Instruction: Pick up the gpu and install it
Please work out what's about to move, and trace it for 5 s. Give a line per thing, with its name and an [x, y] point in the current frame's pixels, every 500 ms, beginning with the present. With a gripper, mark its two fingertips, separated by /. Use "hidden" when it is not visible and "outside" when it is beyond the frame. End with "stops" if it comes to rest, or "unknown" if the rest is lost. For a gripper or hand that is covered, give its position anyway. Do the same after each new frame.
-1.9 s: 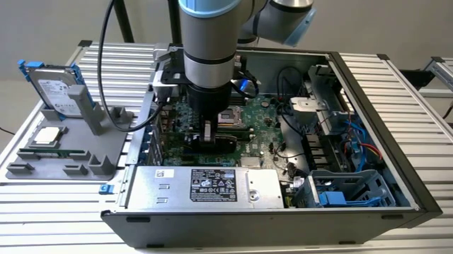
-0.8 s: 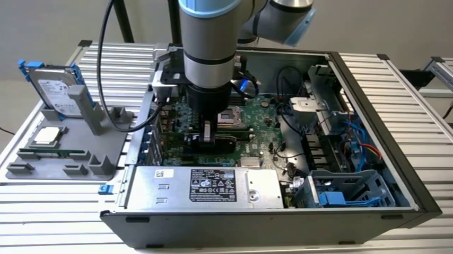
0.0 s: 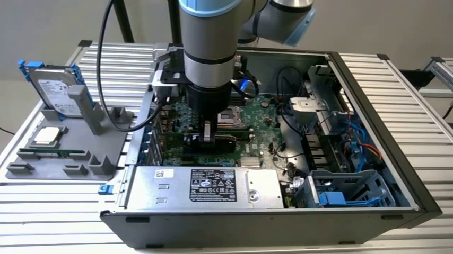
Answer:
gripper: [207, 146]/[207, 146] [207, 147]/[207, 147] [207, 149]/[207, 149] [207, 149]/[207, 149] [207, 149]/[207, 149] [207, 138]/[206, 157] [207, 131]/[206, 163] [207, 130]/[206, 161] [208, 123]/[207, 155] [208, 116]/[207, 148] [207, 134]/[207, 134]

